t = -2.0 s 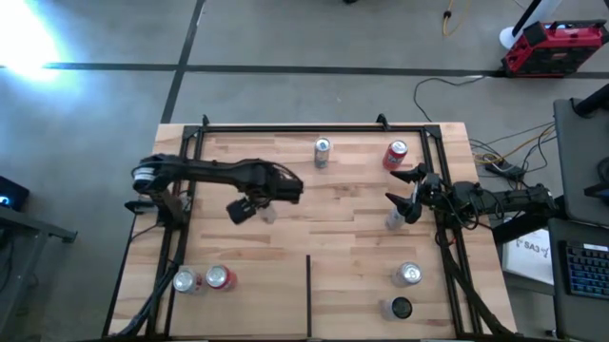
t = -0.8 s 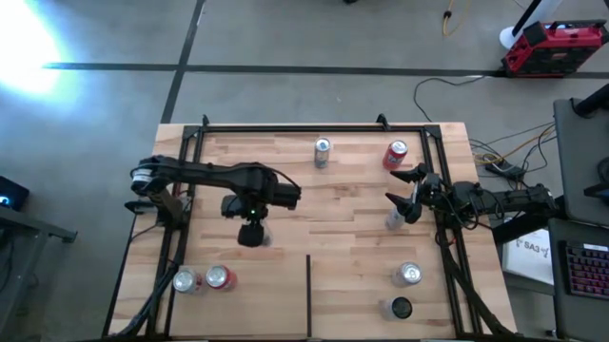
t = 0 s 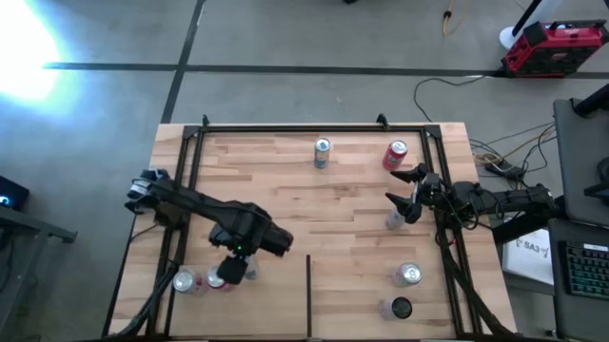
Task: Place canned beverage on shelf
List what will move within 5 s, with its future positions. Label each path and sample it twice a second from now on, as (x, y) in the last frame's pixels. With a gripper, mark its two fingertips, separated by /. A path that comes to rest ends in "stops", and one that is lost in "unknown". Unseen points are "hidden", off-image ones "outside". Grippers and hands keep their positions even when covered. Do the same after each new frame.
slim silver and blue can: (247, 267) (256, 254) (253, 237) (254, 229) (257, 227) stops
robot's left gripper: (238, 266)/(246, 251) (246, 255)/(253, 239) (245, 241)/(249, 226) (249, 236)/(252, 221) (250, 238)/(253, 222) (257, 236)/(259, 221) (259, 234)/(261, 219) (259, 233)/(264, 214) (261, 240)/(266, 215) (261, 233)/(265, 208) (258, 233)/(262, 208)

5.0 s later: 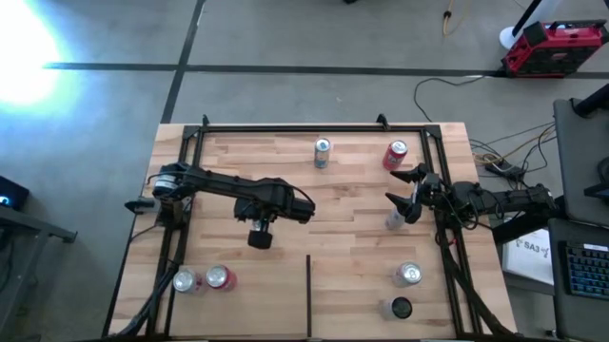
slim silver and blue can: (262, 225) (263, 229) (264, 233) (267, 249) (268, 263) (263, 270) (257, 275) (254, 276) (251, 278) stops
robot's left gripper: (258, 233)/(262, 208) (262, 232)/(265, 215) (263, 238)/(267, 222) (260, 252)/(266, 237) (259, 264)/(266, 248) (248, 274)/(258, 259) (245, 277)/(256, 263) (241, 283)/(252, 268) stops

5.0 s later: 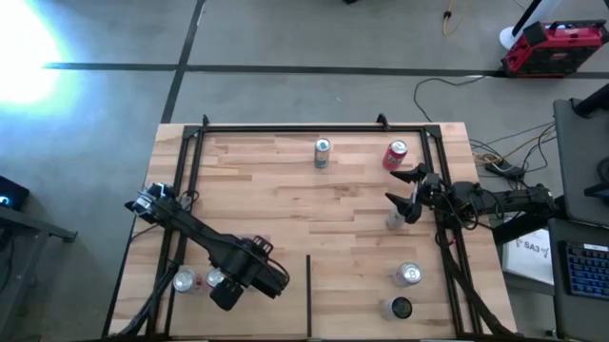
robot's left gripper: (238, 285)/(252, 267) (240, 289)/(253, 270) (242, 289)/(252, 273) (242, 288)/(252, 273) (242, 288)/(253, 273) (240, 290)/(255, 272) (240, 294)/(256, 271) (238, 279)/(264, 270) (239, 270)/(262, 282) (242, 266)/(261, 284) (245, 262)/(262, 282)

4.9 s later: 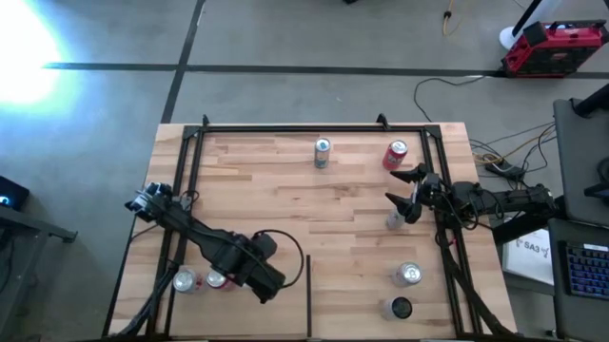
robot's left gripper: (245, 261)/(263, 281) (245, 265)/(262, 283) (242, 270)/(258, 287) (242, 272)/(256, 284) (240, 275)/(255, 283) (236, 277)/(253, 281) (239, 281)/(256, 283) (238, 278)/(255, 279) stops

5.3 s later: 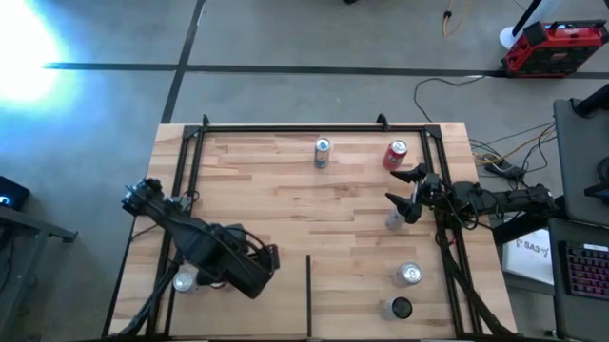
robot's left gripper: (241, 271)/(267, 265) (265, 240)/(290, 236) (281, 215)/(305, 215) (282, 188)/(305, 187) (267, 208)/(287, 208) (256, 251)/(271, 250) (245, 264)/(266, 264) (237, 269)/(263, 269) (234, 266)/(260, 267) (211, 265)/(238, 261) (199, 271)/(224, 276)

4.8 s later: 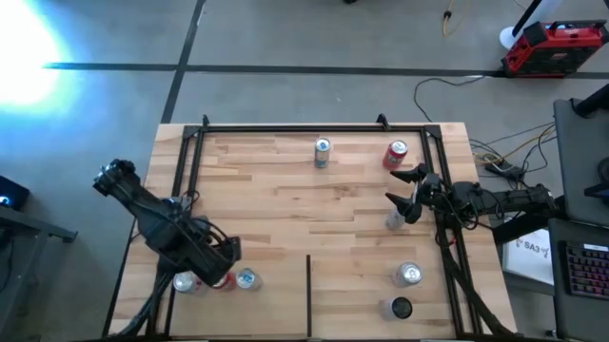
robot's left gripper: (200, 266)/(227, 261) (172, 284)/(193, 297) (168, 283)/(188, 294) (175, 278)/(198, 284) (173, 279)/(198, 278) (171, 279)/(196, 275) (172, 281)/(196, 276) (174, 284)/(198, 278) (177, 285)/(195, 281) (174, 299)/(192, 297) (170, 310)/(188, 311)

